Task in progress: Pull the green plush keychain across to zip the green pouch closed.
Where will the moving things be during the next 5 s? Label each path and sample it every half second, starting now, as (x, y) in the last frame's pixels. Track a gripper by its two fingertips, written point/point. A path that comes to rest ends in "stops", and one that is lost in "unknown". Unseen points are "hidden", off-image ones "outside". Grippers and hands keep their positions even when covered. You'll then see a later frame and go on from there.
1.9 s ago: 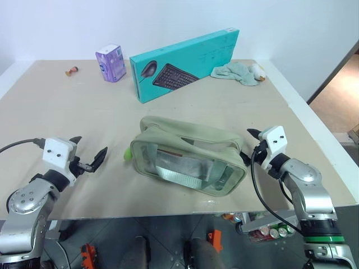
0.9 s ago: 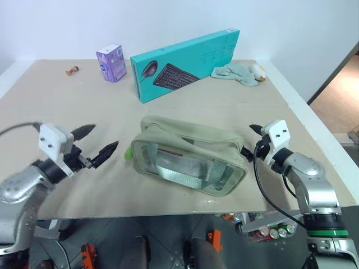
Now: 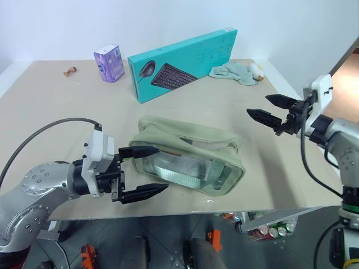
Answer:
green zippered pouch: (187, 156) (190, 157) (186, 153) (179, 142) (176, 138) (175, 140) (174, 140) (173, 139) (173, 138) (173, 134) (172, 132)
green plush keychain: (130, 153) (132, 152) (129, 150) (125, 144) (123, 142) (123, 140) (122, 140) (121, 141) hidden (121, 140) (120, 140)
left gripper: (160, 150)/(169, 185) (164, 148)/(172, 183) (163, 147)/(173, 180) (162, 147)/(174, 180) (162, 148)/(174, 180) (163, 148)/(175, 181) (164, 150)/(175, 183) (166, 149)/(176, 182) (166, 147)/(176, 180) (164, 147)/(174, 178) (143, 140)/(159, 165)
right gripper: (265, 96)/(246, 110) (227, 126)/(217, 145) (227, 132)/(224, 137) (216, 117)/(214, 125) (230, 99)/(223, 115) (229, 106)/(219, 127) (231, 111)/(221, 133) (228, 119)/(218, 141) (218, 127)/(211, 139) (214, 123)/(211, 127) (214, 120)/(211, 124)

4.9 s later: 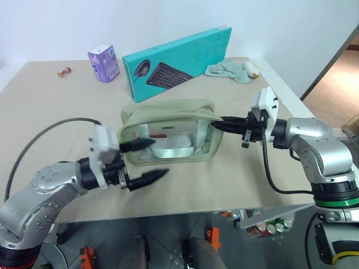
green zippered pouch: (171, 132) (173, 133) (173, 133) (173, 133) (174, 133) (175, 132) (176, 133) (177, 137) (177, 140) stops
green plush keychain: (120, 140) (122, 142) (118, 136) (115, 130) (141, 102) (164, 84) (182, 88) (187, 107) (172, 137) (170, 141) (168, 140)
left gripper: (156, 141)/(169, 170) (94, 137)/(116, 146) (103, 137)/(116, 143) (112, 136)/(116, 139) (136, 108)/(139, 110) (157, 87)/(159, 90) (173, 85)/(176, 89) (177, 100)/(179, 105) (160, 109)/(167, 127) (124, 125)/(135, 142) (127, 135)/(142, 148)

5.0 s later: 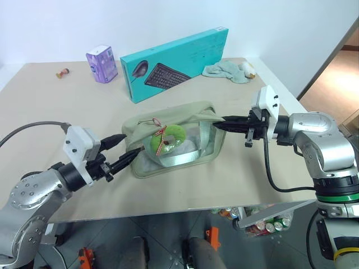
green zippered pouch: (174, 140) (174, 139) (176, 139) (177, 140) (177, 140) (177, 141) (179, 140) (183, 140) (187, 137) (186, 134) (186, 133)
green plush keychain: (168, 140) (167, 135) (168, 136) (170, 136) (170, 137) (168, 137) (168, 128) (172, 115) (178, 104) (186, 98) (208, 93)
left gripper: (127, 135)/(142, 148) (136, 132)/(139, 135) (139, 132)/(142, 135) (142, 132)/(145, 135) (144, 132)/(147, 134) (145, 132)/(148, 134) (145, 132)/(148, 134) (148, 132)/(150, 135) (149, 130)/(152, 133) (146, 125)/(148, 127) (147, 124)/(150, 127)
right gripper: (215, 120)/(212, 124) (215, 120)/(213, 124) (204, 124)/(199, 135) (193, 127)/(185, 145) (184, 127)/(177, 144) (177, 125)/(172, 135) (177, 116)/(174, 121) (180, 100)/(177, 105) (186, 86)/(183, 92) (194, 80)/(191, 86) (215, 76)/(212, 82)

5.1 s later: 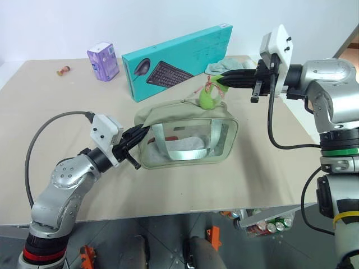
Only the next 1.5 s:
green plush keychain: (213, 92) (254, 109) (260, 136) hidden
right gripper: (219, 76)/(217, 81) (262, 97)/(259, 101) (268, 127)/(265, 130) (234, 139)/(232, 143)

